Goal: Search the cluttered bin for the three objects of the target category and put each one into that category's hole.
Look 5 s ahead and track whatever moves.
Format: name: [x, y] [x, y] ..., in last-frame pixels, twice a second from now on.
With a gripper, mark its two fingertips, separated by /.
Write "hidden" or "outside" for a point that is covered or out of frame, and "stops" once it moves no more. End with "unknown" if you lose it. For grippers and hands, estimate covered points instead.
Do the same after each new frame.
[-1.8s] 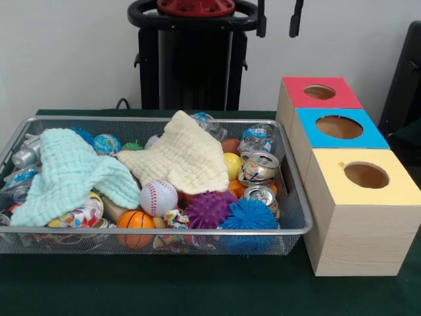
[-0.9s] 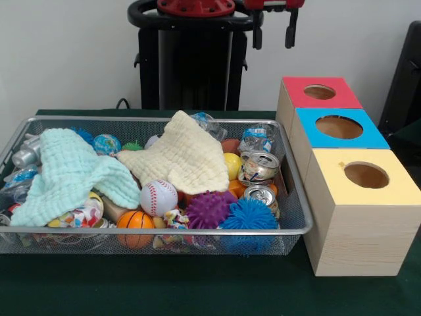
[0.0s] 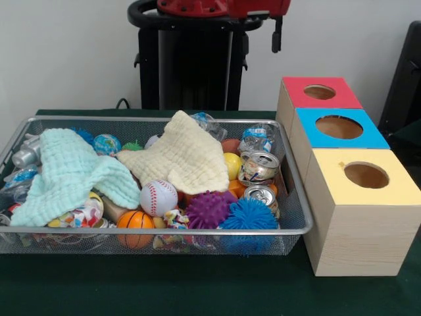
gripper: [269, 51]/[246, 53] [259, 55]/[236, 56] [247, 59]/[224, 60] [239, 72]/[216, 73] [237, 76]/[214, 78] [238, 63]/[215, 65] [233, 58]/[209, 61] [215, 70]/[191, 72] [207, 91]/[182, 93] [217, 114]/[189, 116] [224, 139]/[193, 141]

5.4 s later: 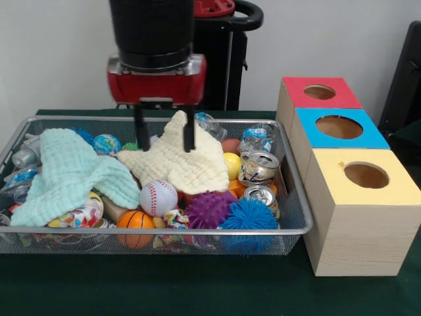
gripper: [173, 150]/[140, 150] [60, 152]/[28, 147] [37, 159]/[6, 153] [63, 180]/[30, 174] [92, 181]/[59, 176] [108, 182]/[76, 177] [115, 189]/[82, 184] [117, 192]/[85, 187] [122, 191]/[90, 186] [132, 194]/[101, 189] [144, 202]/[114, 197]

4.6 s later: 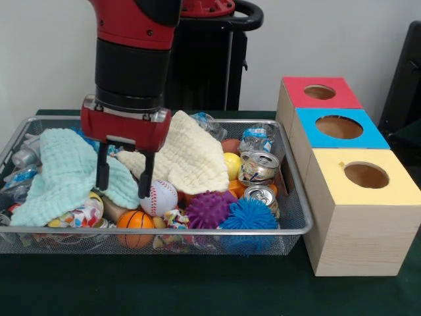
gripper: [133, 194]/[102, 189] [144, 203]/[114, 198] [146, 213]/[117, 207] [150, 217]/[122, 212] [166, 220]/[137, 215] [176, 220]/[148, 215] [154, 222]/[126, 216] [146, 226]/[119, 219] [158, 226]/[130, 220] [164, 218]/[136, 212] [170, 201]/[143, 195]

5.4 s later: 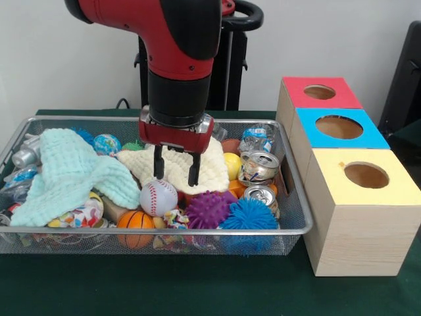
cream cloth: [181, 157] [181, 157] [181, 160] [181, 163] [180, 164] [179, 163] [179, 164] [179, 165] stops
white baseball: [159, 198] [158, 199] [157, 200] [157, 198] [156, 198] [156, 198] [156, 201] [156, 204] [155, 205] [152, 203] [148, 203]
gripper: [184, 183]/[159, 178] [184, 186]/[159, 181] [183, 189]/[160, 185] [186, 195]/[163, 191] [184, 198]/[161, 194] [178, 195]/[156, 191] [178, 199]/[155, 195] [184, 215]/[162, 210] [183, 215]/[161, 210] [177, 214]/[156, 207] [170, 212]/[156, 208]

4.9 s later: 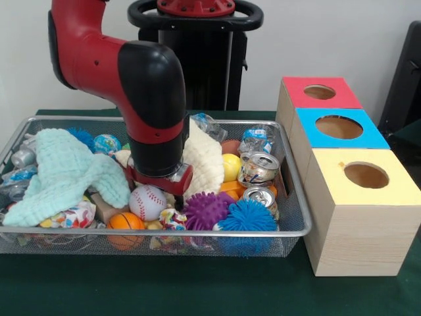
cream cloth: [176, 165] [176, 166] [176, 166] [176, 165] [175, 165] [174, 165] [174, 165] [174, 163] [174, 159] [172, 154] [157, 150]
white baseball: [147, 203] [149, 203] [149, 203] [146, 201] [140, 197] [136, 195] [136, 195] [135, 195] [131, 194] [142, 196] [151, 199]
gripper: [173, 213]/[152, 207] [163, 211]/[163, 211] [163, 211]/[163, 211] [157, 207]/[157, 207] [152, 204]/[152, 204] [149, 203]/[149, 203] [148, 202]/[148, 202] [146, 195]/[146, 195] [143, 184]/[143, 184] [136, 163]/[136, 163] [93, 148]/[93, 148]

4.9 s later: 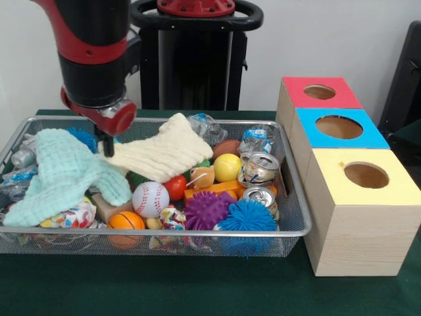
cream cloth: [162, 151] [139, 146] [125, 146] [123, 148] [125, 150] stops
gripper: [102, 151]/[102, 151] [64, 140]/[64, 140] [49, 148]/[49, 148] [51, 154]/[51, 154] [59, 158]/[48, 151] [63, 161]/[44, 148] [69, 163]/[48, 149] [92, 162]/[70, 149] [93, 165]/[70, 152] [102, 178]/[80, 165] [130, 189]/[108, 176]

